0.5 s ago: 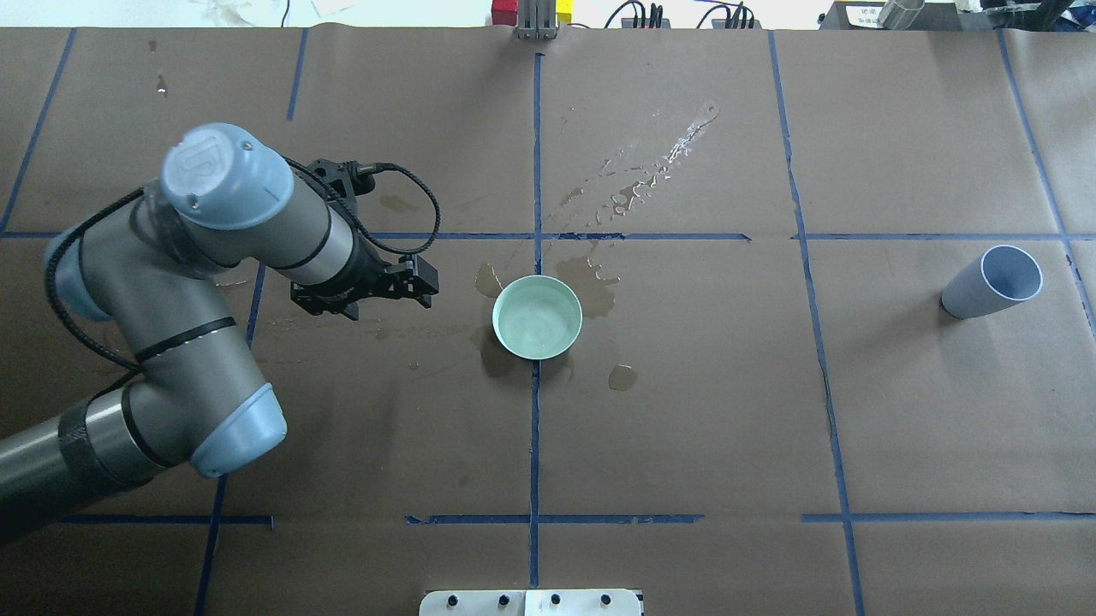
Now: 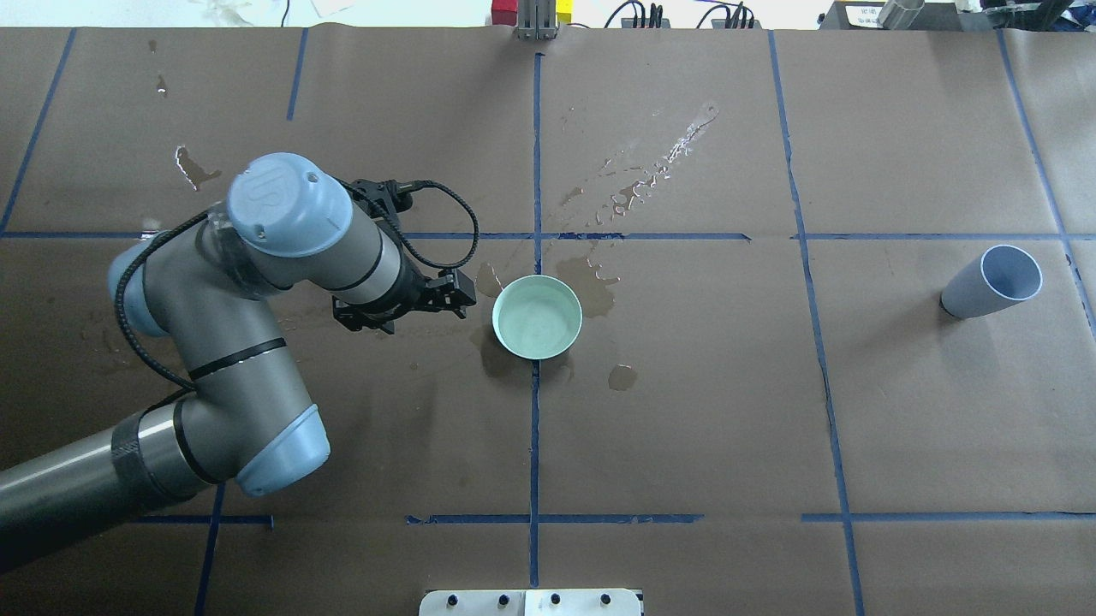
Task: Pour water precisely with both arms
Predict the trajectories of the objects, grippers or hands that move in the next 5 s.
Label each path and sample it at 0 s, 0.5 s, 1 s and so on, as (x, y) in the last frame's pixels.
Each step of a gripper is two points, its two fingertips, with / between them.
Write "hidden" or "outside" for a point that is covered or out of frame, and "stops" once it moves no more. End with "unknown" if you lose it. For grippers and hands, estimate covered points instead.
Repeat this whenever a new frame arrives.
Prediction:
light green bowl: (538, 318) (538, 318) (538, 318) (534, 314) (524, 301) (514, 289) (422, 263) (278, 244) (118, 251) (62, 275) (47, 289)
robot's left gripper: (422, 334)/(486, 316) (459, 341)/(519, 318) (472, 345)/(526, 325) (487, 344)/(513, 335) (498, 339)/(500, 338) (491, 317)/(493, 317) (395, 276)/(397, 275) (243, 253)/(245, 253) (89, 259)/(91, 258) (15, 287)/(17, 287) (13, 296)/(15, 296)

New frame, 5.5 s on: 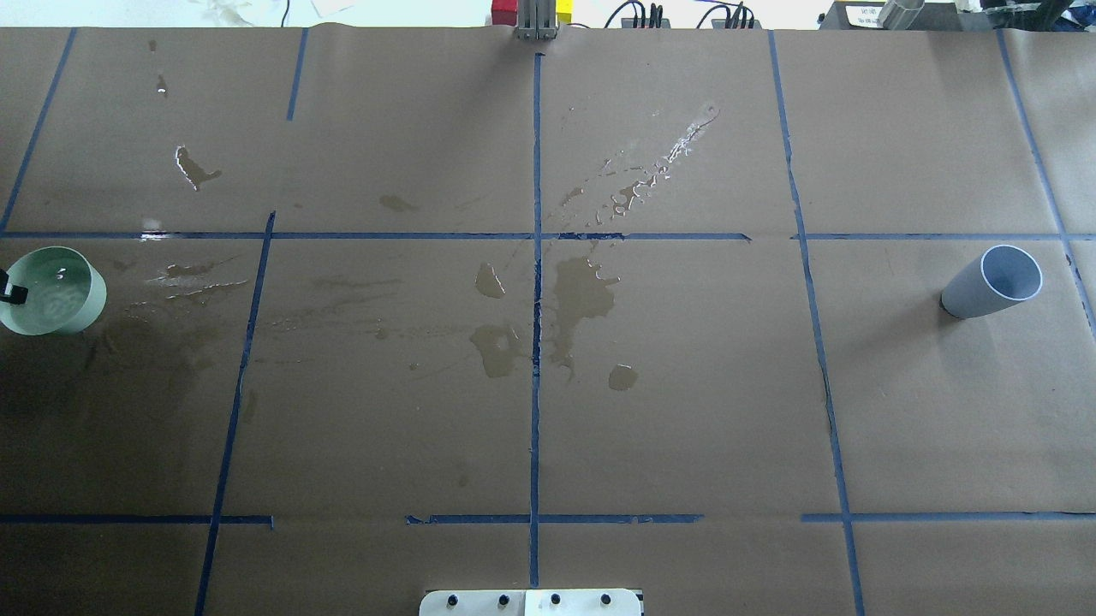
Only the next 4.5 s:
light green bowl: (51, 291) (94, 308) (113, 320) stops
robot's left gripper: (35, 301)/(37, 300) (65, 314)/(67, 314) (80, 323)/(83, 323) (68, 312)/(98, 312) (15, 285)/(66, 287) outside outside outside outside outside

